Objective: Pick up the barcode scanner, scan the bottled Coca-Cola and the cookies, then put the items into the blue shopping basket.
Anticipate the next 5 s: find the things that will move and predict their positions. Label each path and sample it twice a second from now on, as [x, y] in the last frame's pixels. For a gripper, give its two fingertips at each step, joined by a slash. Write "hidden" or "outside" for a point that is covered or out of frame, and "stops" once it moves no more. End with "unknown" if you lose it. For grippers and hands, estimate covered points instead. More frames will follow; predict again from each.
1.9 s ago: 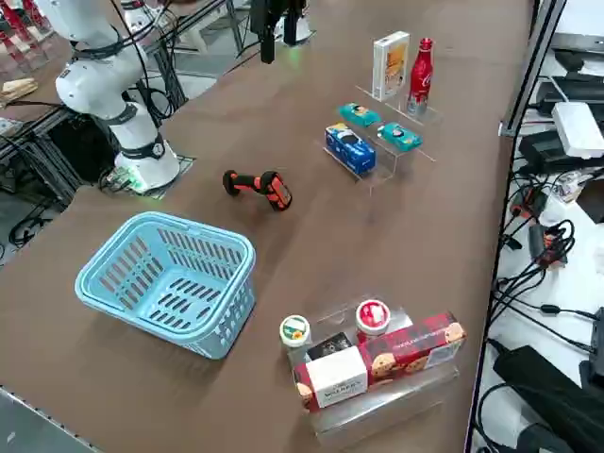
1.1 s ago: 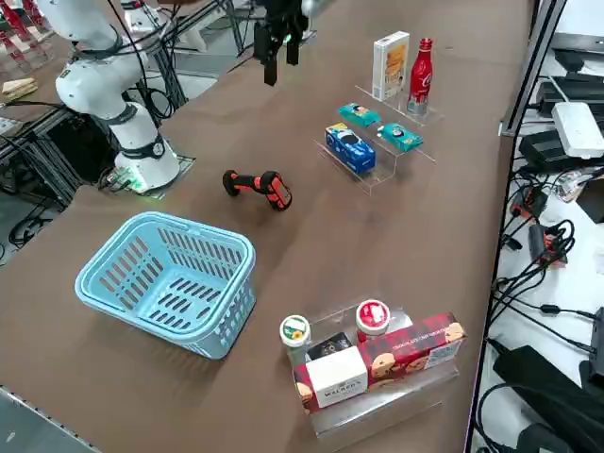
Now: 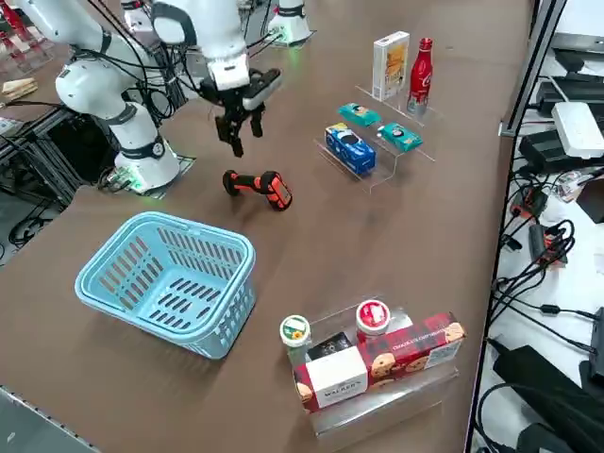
orange and black barcode scanner: [260, 188] [260, 188] [260, 188] [260, 188] [261, 188] [265, 178] [278, 139] [303, 108] [338, 86] [345, 86] [351, 91]
gripper: [239, 155]/[259, 136] [240, 171]/[258, 152] [246, 186]/[262, 166] [249, 196]/[264, 177] [254, 198]/[263, 185] [258, 194]/[265, 185] [266, 161]/[274, 152] [300, 110]/[308, 97] [326, 93]/[334, 78] [340, 90]/[345, 74] [342, 93]/[345, 77]

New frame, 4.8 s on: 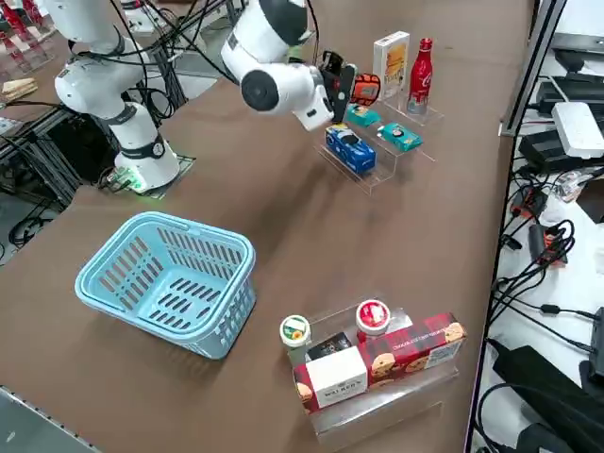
orange and black barcode scanner: [348, 86] [354, 95] [359, 100] [362, 101] [362, 102] [364, 103] [369, 105] [374, 107] [369, 105] [359, 102] [350, 99]
gripper: [339, 90]/[344, 74] [347, 99]/[349, 83] [354, 104]/[357, 89] [357, 102]/[359, 88] [356, 105]/[357, 91] [357, 102]/[358, 88] [364, 105]/[365, 91] [370, 108]/[372, 94] [371, 107]/[373, 93] [362, 100]/[362, 87] [346, 101]/[347, 88]

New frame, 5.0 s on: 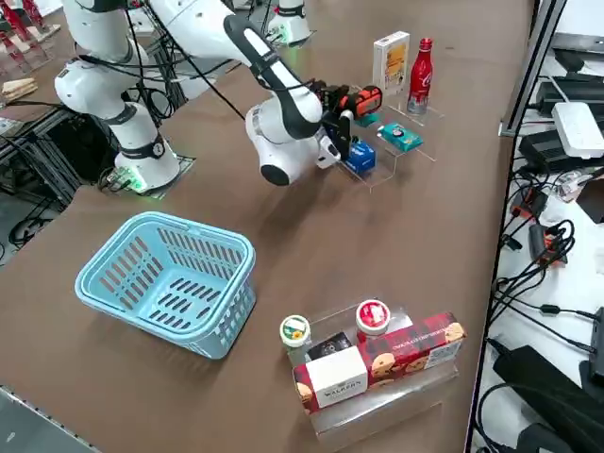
orange and black barcode scanner: [350, 99] [347, 101] [333, 115] [310, 138] [297, 149] [283, 161] [269, 174] [256, 187] [256, 192] [260, 192] [261, 193]
gripper: [346, 101]/[347, 88] [343, 101]/[343, 88] [332, 117]/[333, 102] [307, 153]/[308, 137] [292, 163]/[295, 149] [277, 170]/[282, 160] [262, 192]/[268, 182] [252, 196]/[258, 187] [250, 202]/[260, 187] [262, 189]/[276, 167] [283, 113]/[297, 90]

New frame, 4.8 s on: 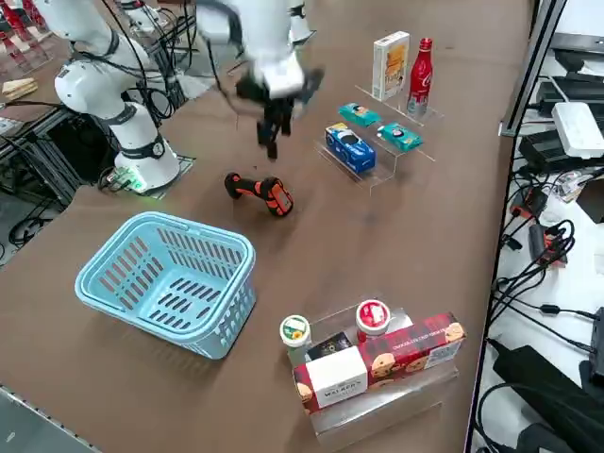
gripper: [274, 156]/[288, 132] [291, 76]/[304, 54] [297, 44]/[311, 24] [285, 47]/[304, 28] [297, 38]/[312, 20] [361, 31]/[363, 13] [405, 49]/[402, 30] [412, 55]/[408, 37] [417, 55]/[413, 39] [424, 58]/[419, 43] [429, 59]/[424, 46]

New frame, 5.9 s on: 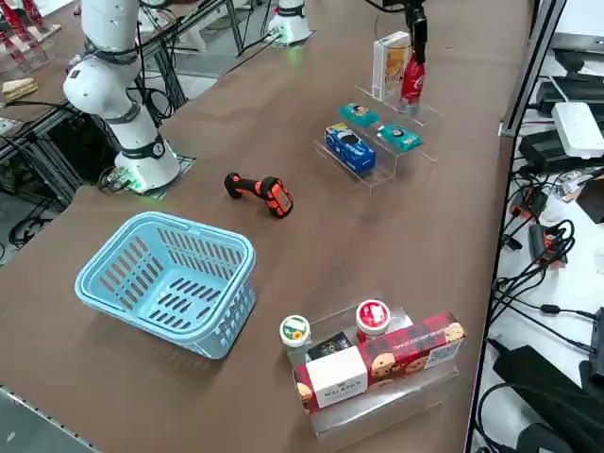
red Coca-Cola bottle: [413, 80] [362, 76] [309, 86] [250, 140] [191, 194] [180, 227] [185, 254] [190, 280] [190, 286] [191, 292] [191, 296]
gripper: [420, 60]/[418, 53] [385, 41]/[381, 35] [319, 49]/[316, 42] [239, 99]/[237, 89] [181, 171]/[179, 158] [158, 224]/[154, 211] [155, 243]/[152, 230] [183, 271]/[179, 258] [186, 288]/[182, 274] [187, 296]/[177, 264] [211, 266]/[196, 232]

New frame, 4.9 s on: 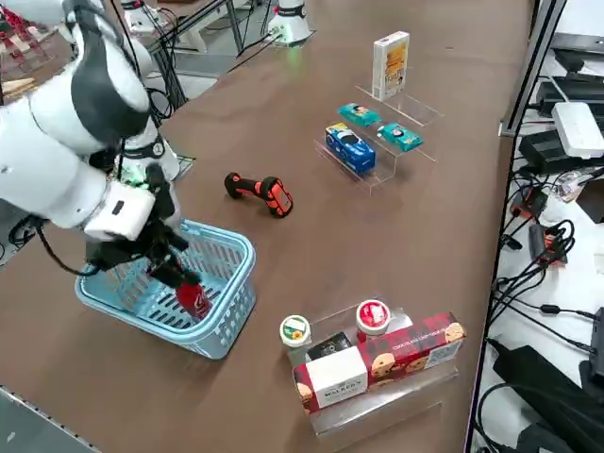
gripper: [199, 280]/[187, 245] [248, 212]/[226, 182] [304, 116]/[281, 92] [346, 69]/[331, 49] [362, 41]/[354, 22] [379, 23]/[369, 10] [399, 32]/[387, 20] [405, 35]/[391, 24] [404, 43]/[390, 32] [402, 50]/[388, 40] [397, 50]/[390, 45]

